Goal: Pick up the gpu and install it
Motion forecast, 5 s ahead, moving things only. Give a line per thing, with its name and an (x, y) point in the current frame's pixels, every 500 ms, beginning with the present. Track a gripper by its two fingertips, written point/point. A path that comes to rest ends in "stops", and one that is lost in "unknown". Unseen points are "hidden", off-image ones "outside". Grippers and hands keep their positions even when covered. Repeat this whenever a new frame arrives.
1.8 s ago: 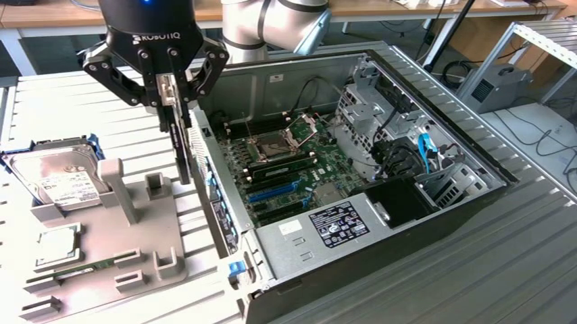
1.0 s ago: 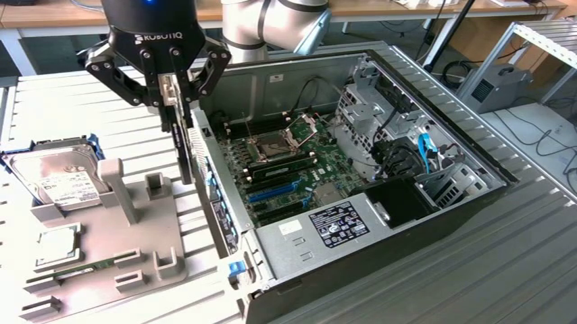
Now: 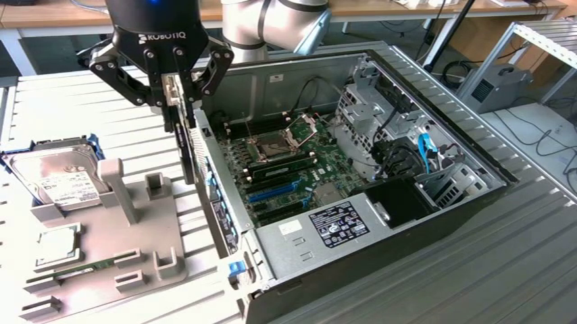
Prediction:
graphics card: (182, 131) (184, 131) (186, 131) (187, 131) (189, 131) (192, 130) (195, 129) (199, 129) (204, 129) (208, 128) (212, 128)
gripper: (190, 124)/(173, 127) (192, 124)/(175, 127) (193, 124)/(176, 127) (195, 124)/(178, 127) (197, 124)/(180, 127) (199, 123)/(183, 126) (202, 123)/(185, 126) (205, 122)/(189, 125) (210, 122)/(194, 124) (214, 121)/(198, 124) (218, 120)/(202, 123)

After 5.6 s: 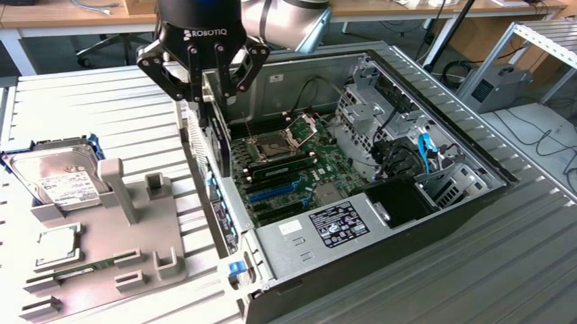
graphics card: (217, 128) (225, 128) (228, 127) (232, 127) (235, 127) (238, 126) (240, 126) (244, 126) (249, 126) (252, 125) (256, 125)
gripper: (223, 120)/(207, 123) (229, 119)/(213, 122) (232, 119)/(217, 122) (236, 119)/(220, 122) (239, 118)/(223, 121) (242, 118)/(227, 121) (245, 118)/(230, 121) (249, 118)/(234, 121) (253, 118)/(238, 120) (257, 117)/(242, 120) (260, 117)/(245, 120)

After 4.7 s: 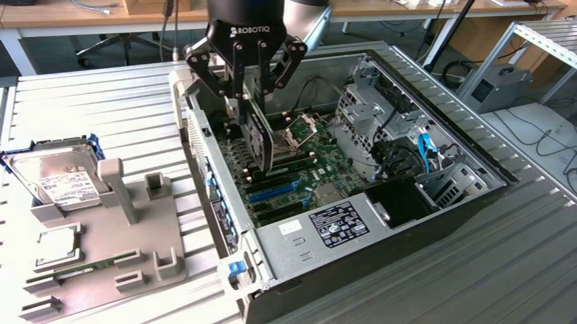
graphics card: (253, 125) (257, 125) (260, 125) (262, 125) (264, 125) (267, 125) (270, 126) (272, 126) (275, 126) (277, 126) (280, 126)
gripper: (258, 117)/(243, 120) (261, 117)/(246, 120) (264, 117)/(249, 120) (267, 117)/(252, 120) (269, 118)/(255, 120) (272, 118)/(257, 121) (274, 118)/(260, 121) (277, 118)/(262, 121) (279, 119)/(265, 122) (282, 119)/(267, 122) (284, 119)/(270, 122)

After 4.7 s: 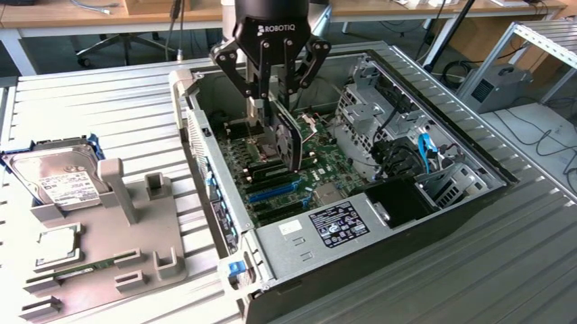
graphics card: (278, 126) (281, 126) (284, 126) (287, 126) (290, 126) (293, 125) (296, 125) (299, 125) (301, 125) (304, 125) (307, 124)
gripper: (282, 119)/(268, 122) (285, 119)/(271, 122) (288, 120)/(273, 123) (291, 120)/(277, 123) (295, 120)/(280, 123) (298, 120)/(283, 123) (300, 120)/(286, 123) (303, 120)/(289, 123) (306, 120)/(291, 124) (308, 121)/(294, 124) (310, 121)/(296, 124)

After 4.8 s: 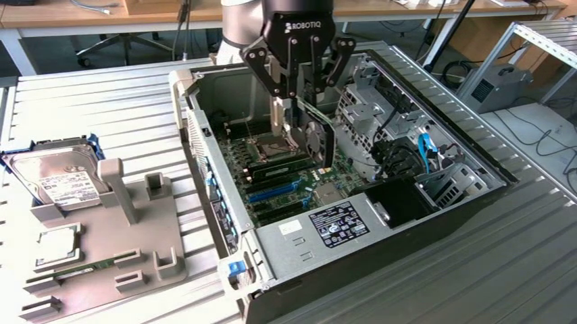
graphics card: (306, 124) (308, 124) (310, 124) (312, 124) (315, 124) (318, 124) (320, 124) (323, 124) (325, 124) stops
gripper: (310, 121)/(295, 124) (312, 121)/(297, 124) (314, 121)/(300, 124) (316, 121)/(302, 124) (318, 121)/(304, 124) (320, 121)/(306, 125) (323, 121)/(308, 125) (325, 121)/(311, 124) (327, 121)/(313, 124) (331, 120)/(317, 123) (334, 119)/(320, 122)

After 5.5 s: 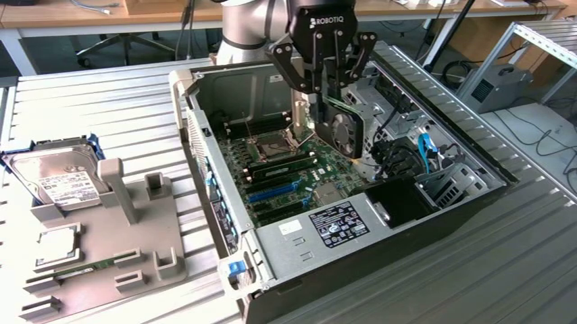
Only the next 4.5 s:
graphics card: (332, 122) (324, 119) (316, 115) (308, 111) (302, 108) (301, 107) (304, 106) (312, 107) (319, 107) (325, 107)
gripper: (333, 117)/(319, 120) (326, 114)/(313, 117) (319, 109)/(305, 112) (312, 104)/(300, 106) (304, 95)/(292, 97) (304, 94)/(291, 96) (304, 95)/(291, 97) (308, 98)/(296, 100) (320, 99)/(308, 100) (332, 98)/(321, 100)

